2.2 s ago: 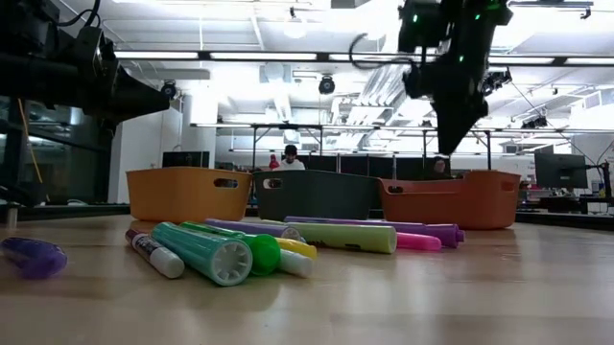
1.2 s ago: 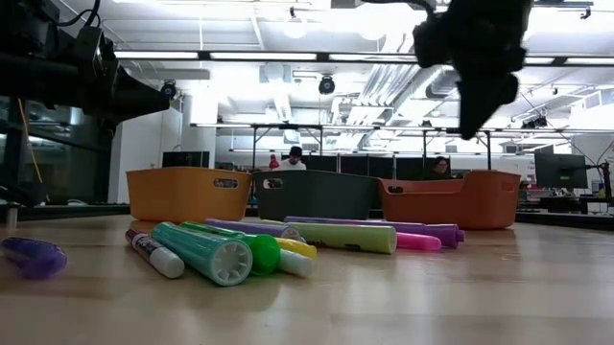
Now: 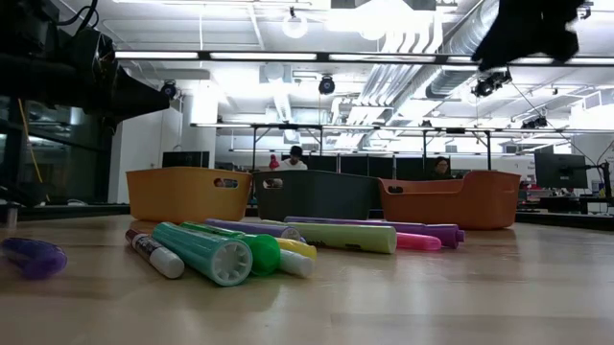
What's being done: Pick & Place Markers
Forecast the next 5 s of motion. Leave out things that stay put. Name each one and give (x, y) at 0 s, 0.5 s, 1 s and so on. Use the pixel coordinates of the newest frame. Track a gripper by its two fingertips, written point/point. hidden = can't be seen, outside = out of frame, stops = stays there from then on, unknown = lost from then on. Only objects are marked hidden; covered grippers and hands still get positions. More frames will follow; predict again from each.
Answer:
robot's left gripper: (170, 104)/(170, 100) (172, 88)/(172, 83) (205, 78)/(205, 73) (235, 74)/(235, 70) (236, 85)/(234, 82) (262, 106)/(258, 105) (292, 144)/(277, 144) (319, 171)/(301, 173) (328, 171)/(310, 176) (328, 199)/(309, 205) (325, 207)/(306, 212)
robot's right gripper: (473, 63)/(478, 71) (478, 95)/(482, 106) (482, 111)/(486, 122) (466, 111)/(469, 123) (461, 119)/(463, 126) (462, 123)/(464, 129) (462, 126)/(464, 133) (464, 130)/(465, 137) stops

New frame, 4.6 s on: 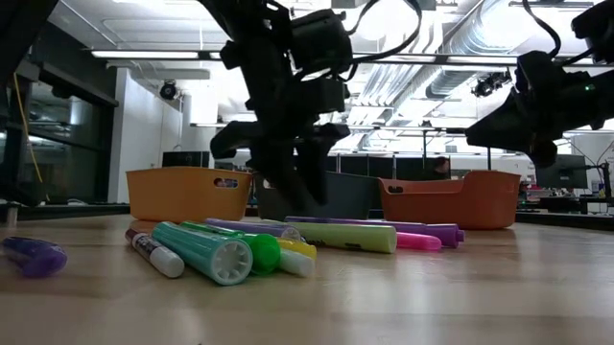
slim purple marker: (353, 225) (353, 225) (353, 225) (354, 225) (355, 226) (369, 134) (359, 103) (336, 139) (315, 169) (305, 173) hidden
robot's left gripper: (324, 201)/(305, 207) (333, 203)/(315, 209) (328, 223)/(310, 229) (317, 236)/(306, 239) (316, 234)/(311, 236) (350, 134)/(349, 132) (349, 103)/(351, 100) (328, 141)/(333, 139) (309, 178)/(314, 177) (308, 178)/(316, 177) (314, 170)/(325, 167)

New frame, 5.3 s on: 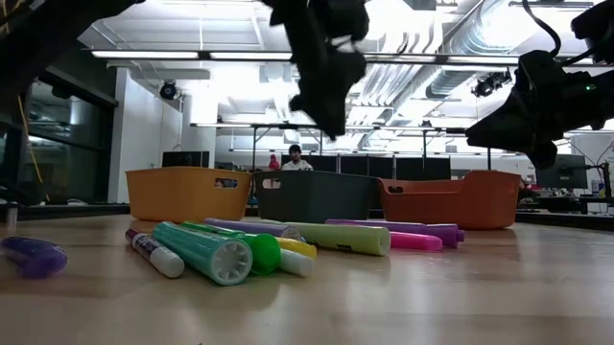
thick purple marker: (396, 232) (396, 232) (396, 232) (396, 232) (396, 232) (396, 232) (375, 230) (369, 229) (368, 229) (366, 196) (368, 119)
pink highlighter: (393, 240) (393, 240) (393, 240) (393, 240) (393, 240) (393, 240) (382, 238) (380, 243) stops
robot's left gripper: (336, 137)/(343, 133) (374, 109)/(373, 102) (371, 144)/(362, 141) (361, 177)/(348, 175) (379, 169)/(365, 169) (390, 195)/(376, 199) (386, 231)/(371, 239) (377, 233)/(368, 239) (373, 235)/(371, 237) (371, 210)/(372, 211) (371, 112)/(375, 109)

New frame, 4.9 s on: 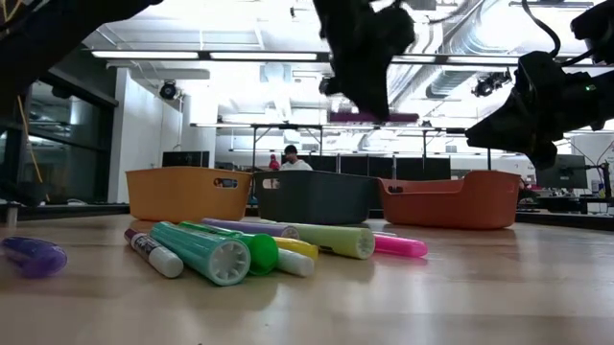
thick purple marker: (373, 118) (348, 121) (334, 138) (338, 148) hidden hidden hidden hidden hidden hidden hidden
robot's left gripper: (378, 120)/(381, 117) (342, 122)/(347, 120) (336, 131)/(340, 129) (330, 168)/(334, 166) (320, 182)/(326, 180) (316, 184)/(331, 177) (311, 145)/(325, 137) (276, 129)/(298, 121) (170, 132)/(206, 126) (87, 136)/(140, 128) (72, 152)/(53, 136)

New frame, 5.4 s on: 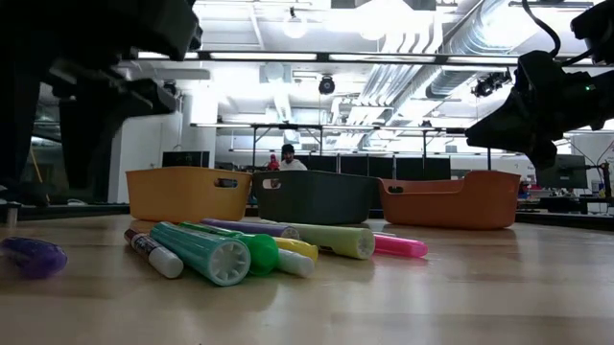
translucent violet pen: (32, 257) (32, 257) (32, 257) (32, 257) (23, 260) (19, 258) (56, 217) (143, 125) (199, 131) (209, 143) (202, 162)
robot's left gripper: (79, 186)/(15, 175) (54, 220)/outside (88, 211)/outside (71, 246)/outside (52, 270)/outside (23, 277)/(10, 280) (52, 212)/(43, 212) (151, 121)/(149, 120) (210, 130)/(211, 130) (204, 144)/(207, 143) (201, 175)/(203, 175)

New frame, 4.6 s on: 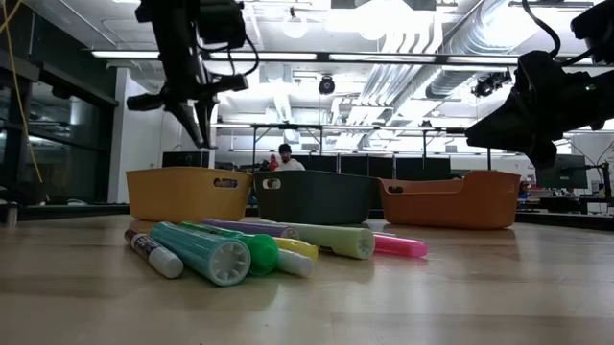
translucent violet pen: (207, 147) (200, 168) hidden hidden hidden hidden hidden hidden hidden hidden hidden
white Expo marker: (154, 253) (154, 253) (154, 253) (154, 253) (154, 253) (153, 253) (151, 253) (150, 253) (140, 254) (139, 240) (82, 209)
teal marker: (202, 252) (202, 252) (202, 252) (202, 252) (202, 252) (202, 252) (202, 252) (202, 252) (206, 251) (219, 247) (219, 247)
bright green marker: (233, 244) (233, 244) (233, 244) (233, 244) (233, 244) (233, 244) (233, 244) (233, 244) (236, 244) (246, 241) (246, 241)
pink highlighter: (380, 243) (380, 243) (380, 243) (380, 243) (380, 243) (380, 243) (380, 243) (380, 243) (382, 243) (390, 241) (394, 241)
robot's left gripper: (204, 147)/(207, 147) (204, 176)/(208, 175) (200, 177)/(215, 172) (224, 137)/(234, 131) (187, 108)/(188, 95) (142, 136)/(127, 124) (136, 190)/(99, 184) (158, 227)/(95, 233) (151, 248)/(101, 256) (100, 257)/(93, 258) (55, 180)/(46, 178)

